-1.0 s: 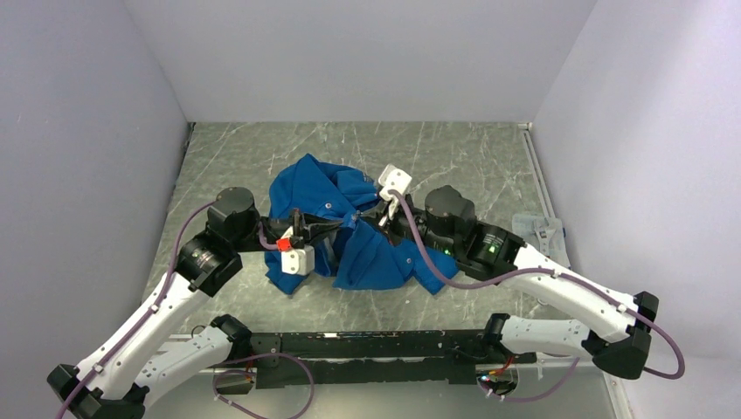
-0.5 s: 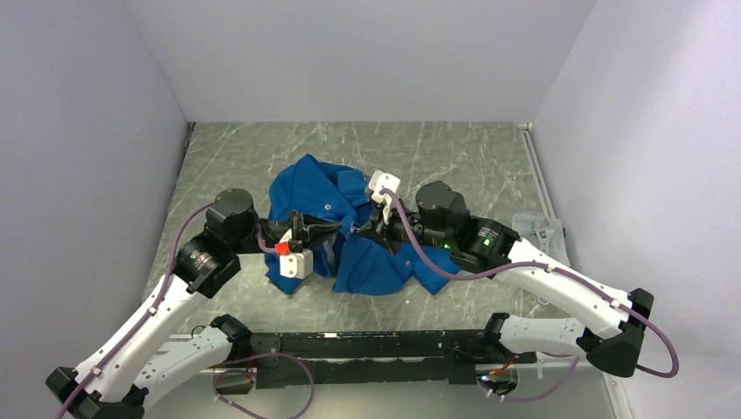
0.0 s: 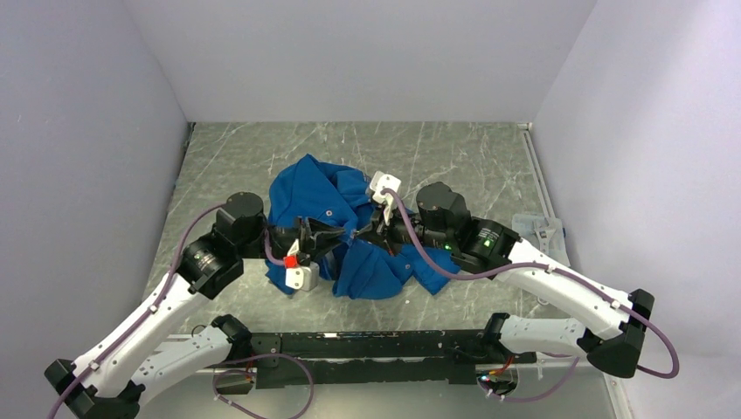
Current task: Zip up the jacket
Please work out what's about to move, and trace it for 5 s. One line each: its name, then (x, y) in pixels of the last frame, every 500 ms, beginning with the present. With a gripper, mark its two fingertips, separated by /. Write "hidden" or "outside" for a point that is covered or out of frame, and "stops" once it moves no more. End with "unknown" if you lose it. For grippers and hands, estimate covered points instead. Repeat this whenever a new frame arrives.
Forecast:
blue jacket: (351, 231) (352, 231) (352, 231) (354, 231) (360, 224) (368, 218) stops
robot's left gripper: (345, 232)/(345, 239) (349, 244)/(349, 244) (348, 245)/(348, 245) (348, 247)/(348, 247) (342, 249)/(342, 249) (319, 251)/(319, 251) (288, 257)/(288, 257) (282, 261)/(282, 261) (292, 195)/(294, 233) (244, 164)/(272, 179) (241, 206)/(269, 210)
robot's right gripper: (358, 234)/(358, 234) (359, 233)/(359, 233) (363, 232)/(363, 232) (368, 223)/(368, 223) (396, 173)/(396, 173) (435, 132)/(435, 132) (440, 126)/(440, 126) (461, 116)/(461, 116) (464, 119)/(500, 121) (495, 167)/(526, 182) (495, 203)/(523, 219)

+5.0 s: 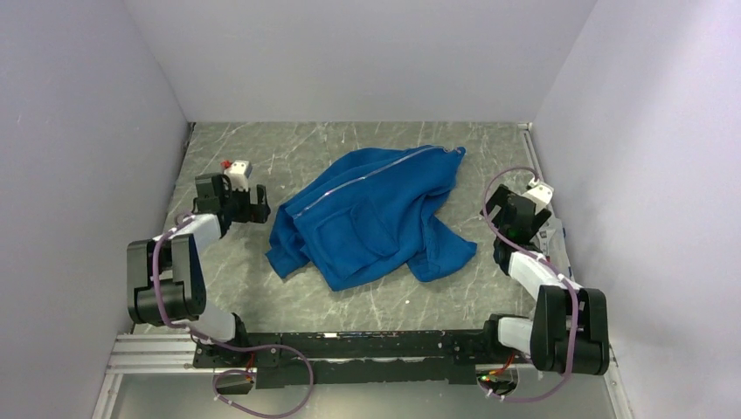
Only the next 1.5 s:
robot's right gripper: (495, 202)/(523, 219) (493, 200)/(522, 214) (478, 203)/(508, 213) (479, 204)/(510, 213)

